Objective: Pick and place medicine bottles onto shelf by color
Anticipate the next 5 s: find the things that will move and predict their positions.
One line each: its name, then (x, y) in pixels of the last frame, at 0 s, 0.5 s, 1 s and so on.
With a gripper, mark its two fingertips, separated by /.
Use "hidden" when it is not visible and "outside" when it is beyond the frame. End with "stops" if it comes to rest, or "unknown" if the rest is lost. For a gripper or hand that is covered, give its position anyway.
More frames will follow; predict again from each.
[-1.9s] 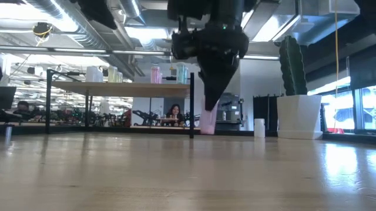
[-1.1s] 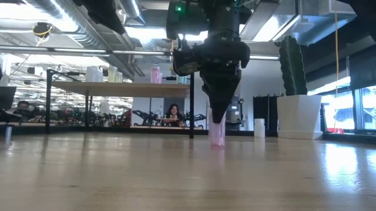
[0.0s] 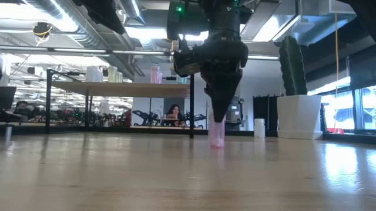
robot's left gripper: (123, 33)/(119, 26) (123, 32)/(119, 26) (123, 33)/(119, 26) (127, 31)/(125, 23) (145, 36)/(143, 27) (176, 68)/(174, 62) (186, 96)/(185, 92) (189, 92)/(190, 89) (195, 86)/(197, 82) (199, 94)/(207, 89) (211, 105)/(223, 102)
robot's right gripper: (217, 123)/(216, 126) (212, 99)/(212, 105) (201, 59)/(201, 66) (212, 27)/(213, 32) outside outside outside outside outside outside outside

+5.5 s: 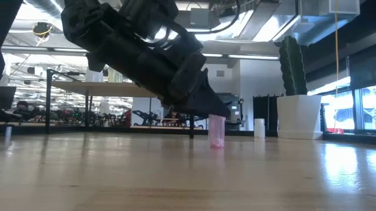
translucent pink medicine bottle: (217, 128) (217, 128) (213, 122) (194, 90) (172, 56) (153, 44) (148, 61) (149, 67) (150, 71) stops
robot's left gripper: (216, 115)/(228, 114) (216, 115)/(226, 114) (218, 115)/(224, 114) (209, 100)/(214, 98) (169, 41)/(174, 37) (154, 33)/(159, 30) (146, 55)/(152, 53) (151, 64)/(157, 62) (149, 66)/(155, 65) (151, 67)/(157, 66) (147, 68)/(158, 66)

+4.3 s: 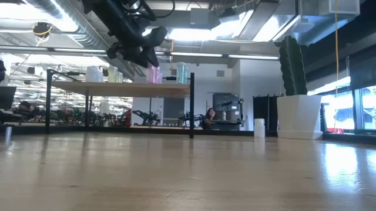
robot's left gripper: (151, 68)/(157, 66) (149, 68)/(157, 66) (149, 66)/(160, 64) (144, 58)/(158, 57) (143, 23)/(153, 18) outside outside outside outside outside outside
robot's right gripper: outside outside outside outside outside outside outside outside outside (246, 57)/(254, 59) (249, 98)/(258, 98)

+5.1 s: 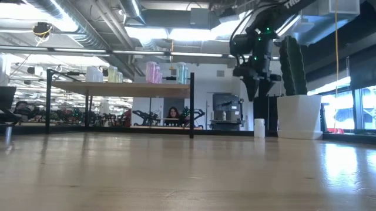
white medicine bottle: (260, 128) (260, 128) (260, 128) (260, 128) (260, 128) (257, 128) (247, 128) stops
robot's left gripper: outside (115, 0)/outside stops
robot's right gripper: (250, 101)/(259, 102) (250, 112)/(259, 111) (253, 116)/(260, 115) (255, 123)/(262, 120) (257, 123)/(263, 121) (256, 124)/(262, 122) (255, 124)/(261, 123) (248, 111)/(253, 111) (244, 110)/(247, 111) (245, 113)/(249, 114) (243, 116)/(247, 116)

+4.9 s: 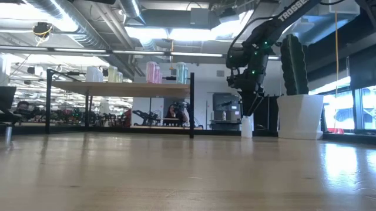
white medicine bottle: (247, 128) (247, 128) (247, 128) (245, 126) (230, 119) (201, 109) (183, 106) (183, 114) (184, 123) (184, 128) (184, 128)
robot's left gripper: (115, 1)/outside (115, 1)/outside (114, 1)/outside (113, 4)/outside (111, 7)/outside (111, 7)/outside (109, 8)/outside (109, 8)/outside (109, 8)/outside (104, 8)/outside (123, 20)/outside
robot's right gripper: (244, 116)/(248, 116) (244, 123)/(248, 123) (245, 126)/(248, 125) (246, 126)/(248, 126) (236, 108)/(238, 109) (199, 70)/(201, 76) (187, 114)/(190, 117) (185, 115)/(189, 119) (187, 110)/(190, 117) (186, 64)/(192, 72) outside

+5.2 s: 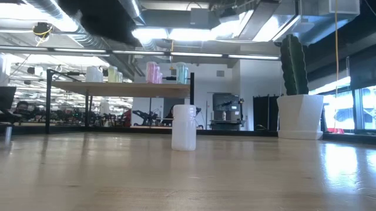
white medicine bottle: (184, 128) (184, 128) (184, 128) (184, 128) (184, 128) (181, 120) (166, 83) (152, 46) (121, 36) (92, 49) (82, 57)
robot's left gripper: (137, 41)/(135, 27) (168, 86)/(174, 79) (177, 100)/(186, 95) (184, 109)/(194, 108) (184, 117)/(194, 116) (185, 117)/(192, 117) (186, 106)/(191, 105) (160, 48)/(163, 41) (123, 26)/(126, 22) (91, 46)/(96, 45) (81, 53)/(89, 53)

